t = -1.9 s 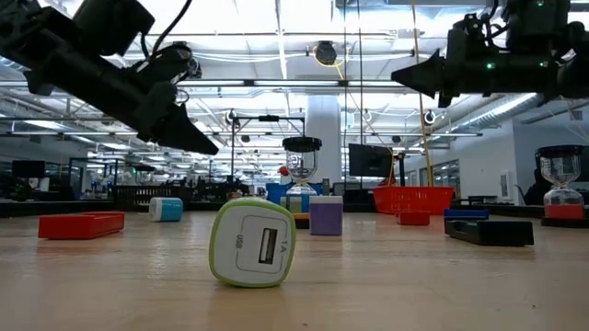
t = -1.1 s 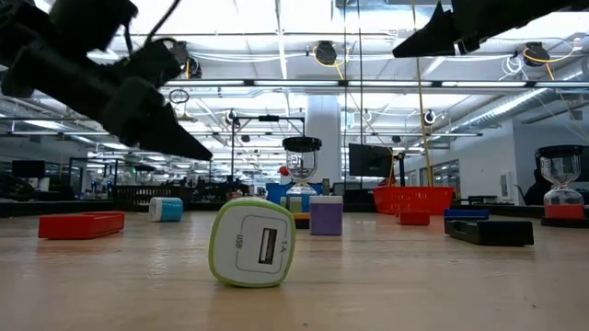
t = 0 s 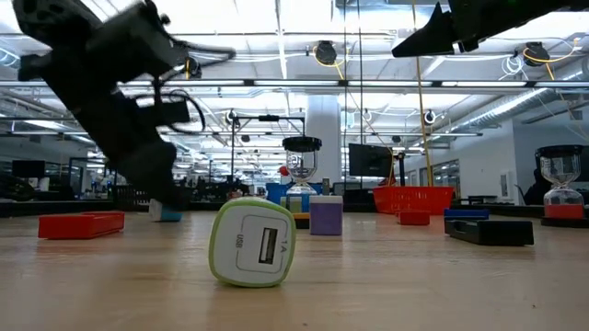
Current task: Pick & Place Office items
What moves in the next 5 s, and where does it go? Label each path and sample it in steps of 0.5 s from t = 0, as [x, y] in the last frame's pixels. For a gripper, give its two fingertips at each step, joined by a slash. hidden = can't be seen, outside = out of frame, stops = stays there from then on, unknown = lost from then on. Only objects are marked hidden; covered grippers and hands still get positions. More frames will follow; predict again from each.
blue and white USB charger: [166, 210] hidden hidden hidden [211, 210] [207, 210] [210, 200] [223, 154] [241, 118] [243, 113] [245, 107]
robot's left gripper: [170, 202]/[181, 211] [167, 217]/[171, 223] [220, 159]/[224, 167] [238, 144]/[243, 153] [226, 211]/[232, 215] [201, 205]/[215, 213] [208, 216]/[213, 222] [238, 147]/[242, 156] [252, 110]/[257, 119] [258, 99]/[264, 106] [259, 99]/[265, 106]
robot's right gripper: [393, 52]/[394, 53] [394, 53]/[394, 53] [375, 71]/[375, 72] [327, 88]/[330, 96] [327, 88]/[331, 99] [327, 88]/[331, 99] [328, 92]/[332, 102] [322, 94]/[327, 114] [275, 92]/[279, 125] [251, 81]/[253, 118] [234, 91]/[236, 116]

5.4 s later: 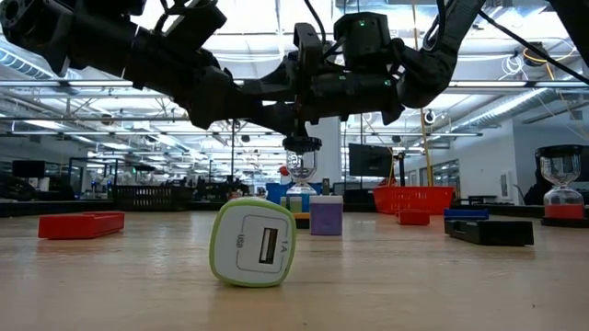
blue and white USB charger: [247, 103] [264, 115] [290, 120] [353, 112] [393, 159] [403, 175] [405, 184] hidden hidden hidden hidden
robot's left gripper: [256, 98]/[266, 108] [237, 74]/[245, 80] [216, 107]/[216, 106] [204, 121]/[204, 120] [205, 123]/[205, 122] [204, 127]/[205, 126] [204, 127]/[205, 126] [204, 127]/[205, 126] [204, 127]/[205, 126] [201, 142]/[201, 142] [213, 145]/[213, 145]
robot's right gripper: [234, 97]/[236, 113] [237, 109]/[240, 123] [280, 120]/[288, 123] [351, 112]/[359, 112] [386, 163]/[395, 164] [396, 185]/[405, 186] [394, 189]/[404, 189] [395, 191]/[407, 191] [395, 182]/[401, 182] [354, 136]/[354, 136] [348, 128]/[348, 128]

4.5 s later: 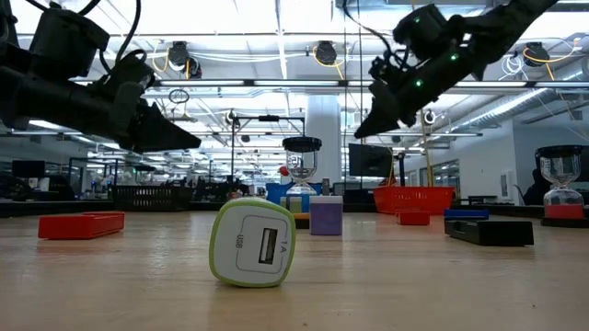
red stapler: [413, 218] [413, 218] [413, 218] [413, 218] [413, 218] [413, 218] [413, 218] [388, 215] [370, 215] [369, 215] [366, 206]
robot's left gripper: [201, 142]/[201, 142] [213, 145]/[213, 145] [221, 126]/[221, 125] [215, 135]/[215, 134] [207, 159]/[207, 158] stops
robot's right gripper: [354, 136]/[354, 136] [348, 128]/[348, 128] [351, 129]/[351, 129] [399, 163]/[400, 163] [394, 164]/[402, 164] [390, 173]/[415, 173] [399, 214]/[430, 214] [399, 220]/[416, 218] [396, 219]/[408, 214] [363, 211]/[388, 210] [369, 223]/[383, 221]

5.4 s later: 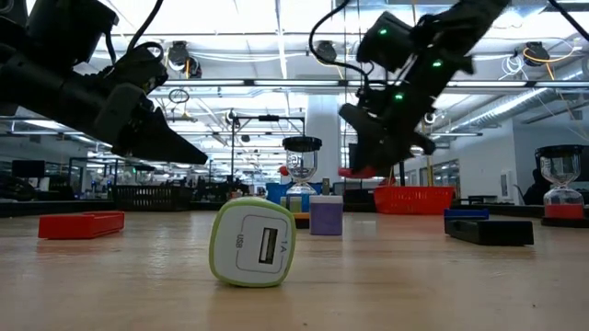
red stapler: [359, 172] [306, 166] [299, 176] [298, 185] hidden hidden hidden hidden hidden hidden hidden
hourglass with orange sand: [302, 183] [302, 183] [302, 183] [302, 183] [302, 183] [302, 183] [302, 183] [302, 183] [302, 183] [302, 183] [292, 173]
robot's left gripper: [207, 159]/[207, 158] [207, 158]/[207, 158] [207, 158]/[207, 158] [207, 159]/[207, 158] [207, 158]/[207, 158] [207, 159]/[207, 158] [210, 152]/[210, 152] [241, 122]/[242, 120] [275, 95]/[276, 91] [289, 122]/[301, 109] [305, 160]/[322, 158]
robot's right gripper: [352, 174]/[365, 177] [299, 168]/[311, 171] [295, 178]/[305, 180] [294, 192]/[303, 194] [287, 187]/[299, 190] [312, 136]/[314, 137] [373, 96]/[373, 96] [398, 78]/[398, 78] [406, 78]/[406, 78] stops

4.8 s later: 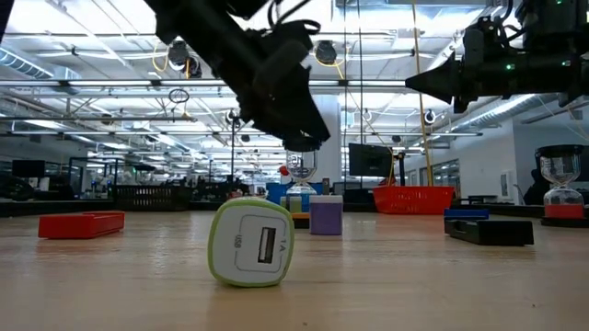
hourglass with orange sand: [302, 183] [278, 157] [255, 132] [205, 149] [160, 172] [156, 179] [153, 185] [153, 187] [153, 187] [159, 173] [171, 151]
robot's left gripper: [306, 145]/[324, 138] [307, 164]/[318, 163] [272, 122]/[282, 120] [198, 142]/[209, 143] [167, 166]/[180, 168] [153, 177]/[167, 180] [148, 161]/[169, 167] [154, 156]/[174, 155] [150, 170]/[167, 174] [144, 172]/[153, 176] [165, 136]/[178, 138]

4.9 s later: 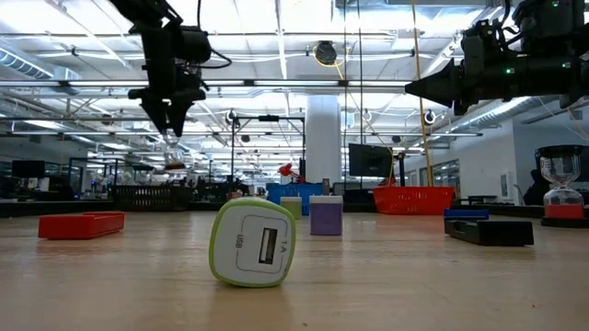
hourglass with orange sand: [172, 146] [167, 169] [169, 186] stops
robot's left gripper: [165, 135]/[177, 137] [165, 160]/[178, 163] [166, 175]/[178, 179] [161, 173]/[174, 178] [158, 171]/[177, 179] [166, 158]/[182, 165] [212, 110]/[216, 110] [235, 111]/[235, 111] [223, 126]/[223, 126] stops
robot's right gripper: [405, 87]/[405, 87] [405, 86]/[405, 86] [405, 86]/[405, 86] [405, 87]/[405, 87] [405, 87]/[405, 87] [405, 87]/[405, 87] [405, 89]/[405, 89] [405, 95]/[405, 95] [402, 90]/[402, 90] [401, 105]/[401, 105] [392, 117]/[389, 121]

